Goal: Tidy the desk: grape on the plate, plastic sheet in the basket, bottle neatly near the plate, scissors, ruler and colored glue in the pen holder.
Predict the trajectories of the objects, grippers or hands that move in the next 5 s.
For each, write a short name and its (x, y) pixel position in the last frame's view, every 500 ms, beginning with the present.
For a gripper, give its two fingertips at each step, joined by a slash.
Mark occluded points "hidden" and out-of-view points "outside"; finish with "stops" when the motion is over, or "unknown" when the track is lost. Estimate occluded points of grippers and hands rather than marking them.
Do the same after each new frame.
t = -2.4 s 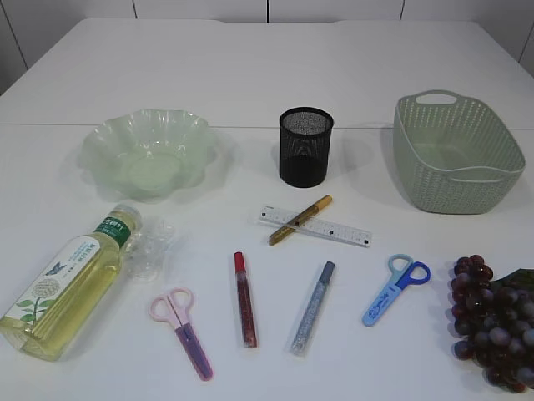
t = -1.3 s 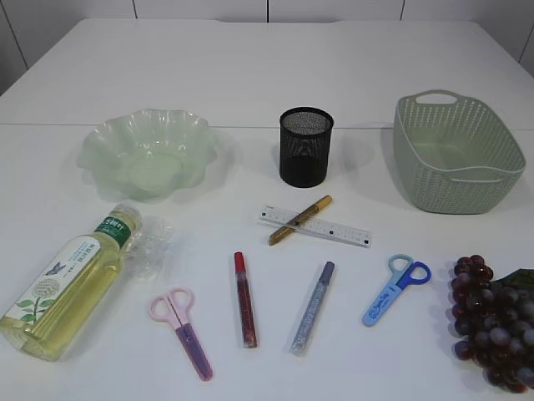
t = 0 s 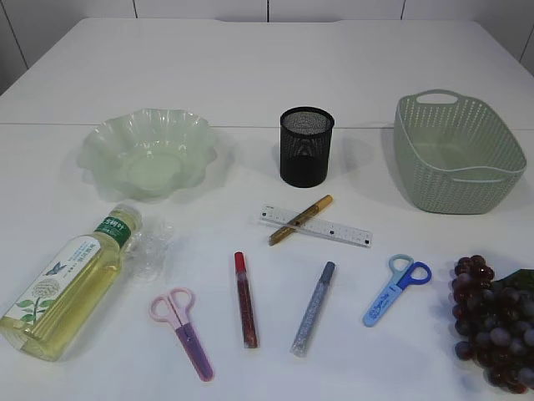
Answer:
bunch of purple grapes: (499, 322) (499, 322) (499, 322) (499, 322) (499, 322) (499, 323) (500, 323) (505, 325) (509, 327) stops
robot's right gripper: outside outside outside outside outside (521, 272)/outside (512, 293)/outside (518, 302)/outside (525, 309)/outside (522, 323)/outside (526, 324)/outside

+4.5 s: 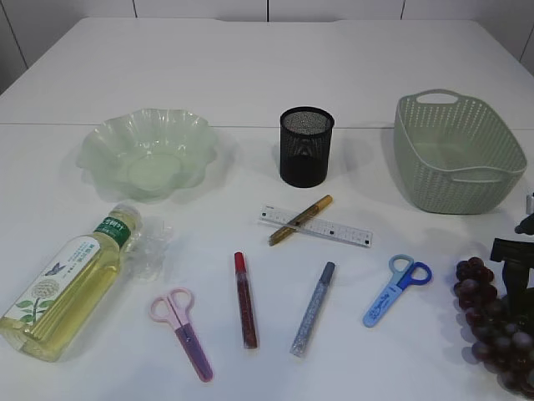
bunch of purple grapes: (509, 328) (511, 330) (513, 336) (513, 334) (513, 332) (514, 323) (518, 302) (523, 268) (525, 231) (525, 196) (509, 147)
robot's right gripper: (522, 324)/outside (526, 324)/outside outside outside outside outside outside outside outside outside outside

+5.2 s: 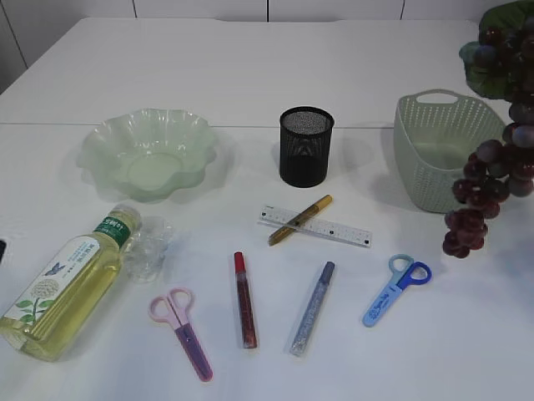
bunch of purple grapes: (503, 131) (450, 119) (392, 119) (375, 108) (376, 104) (377, 99) (383, 85) (390, 92) (392, 95) (395, 97) (388, 128)
robot's left gripper: outside (71, 205)/(83, 228) (143, 169)/(155, 191) (259, 163)/(285, 206) (346, 135)/(380, 181) (373, 140)/(406, 182) (381, 151)/(395, 168) (384, 143)/(393, 154) (396, 148)/(402, 156) (399, 148)/(405, 156) (400, 146)/(406, 154)
robot's right gripper: outside (457, 44)/(464, 48) (395, 32)/(402, 38) (372, 12)/(378, 19) (366, 3)/(372, 10) outside/(367, 2) outside outside outside outside outside/(387, 5)

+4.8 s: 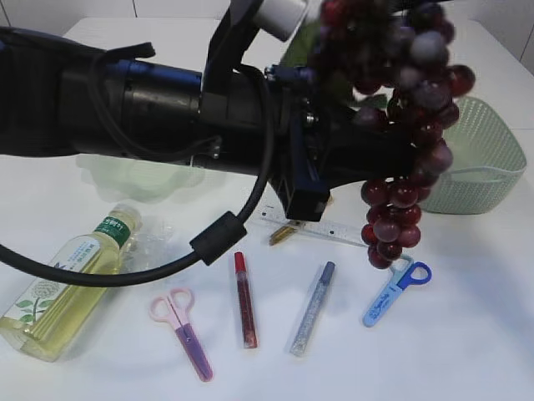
bunch of purple grapes: (392, 105) (382, 163) (356, 163) (280, 144) (203, 125) (140, 95) (102, 71) (116, 79) (141, 104) (150, 135) (154, 148)
robot's left gripper: (400, 146)/(407, 154) (401, 146)/(407, 153) (368, 137)/(375, 144) (305, 124)/(312, 128) (214, 106)/(223, 109) (159, 36)/(169, 39) (101, 18)/(112, 19) (120, 44)/(128, 44) (145, 79)/(154, 79) (145, 96)/(166, 98) (141, 95)/(167, 96)
robot's right gripper: outside outside/(399, 11) (412, 42)/(447, 49) (483, 70)/(522, 67) (491, 77)/(531, 74) (495, 81)/outside (498, 85)/outside stops

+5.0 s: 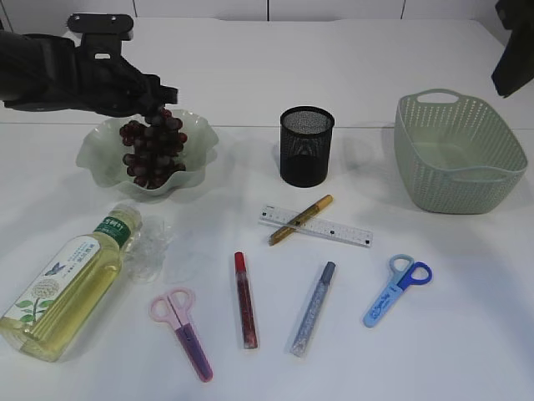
crumpled clear plastic sheet: (148, 248) (148, 248) (148, 248) (148, 248) (148, 248) (148, 248) (153, 246) (158, 244) (162, 241) stops
robot's left gripper: (139, 96)/(165, 97) (213, 76)/(233, 69) (220, 155)/(236, 157) (142, 202)/(170, 210) (139, 195)/(173, 200) (136, 236)/(171, 243) (144, 244)/(177, 251) (143, 234)/(176, 241) (152, 237)/(176, 242) (162, 243)/(170, 245) (156, 253)/(162, 254)
robot's right gripper: (501, 85)/outside (501, 85)/outside (501, 85)/outside (496, 85)/outside (493, 85)/(532, 82) stops

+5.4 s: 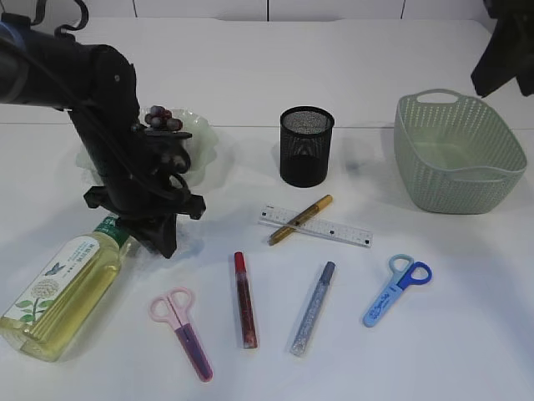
crumpled clear plastic sheet: (163, 238) (214, 230) (253, 159) (264, 130) (280, 113) (289, 94) (289, 79) (289, 63) (291, 52) (301, 54) (307, 56)
robot's left gripper: (165, 250)/(170, 251) (217, 246)/(222, 246) (252, 166)/(257, 164) (258, 148)/(263, 146) (275, 133)/(280, 131) (299, 100)/(303, 95) (290, 74)/(293, 68) (291, 71)/(294, 65) (295, 63)/(299, 57) (298, 59)/(302, 53) (313, 64)/(316, 58)
robot's right gripper: (479, 85)/(520, 85) (465, 83)/(504, 86) (451, 81)/(490, 86) (392, 92)/(425, 101) (356, 48)/(377, 65) outside/(361, 20) (339, 23)/(351, 41) (311, 34)/(326, 53) (308, 23)/(323, 43) (305, 11)/(320, 33) (294, 19)/(310, 38)

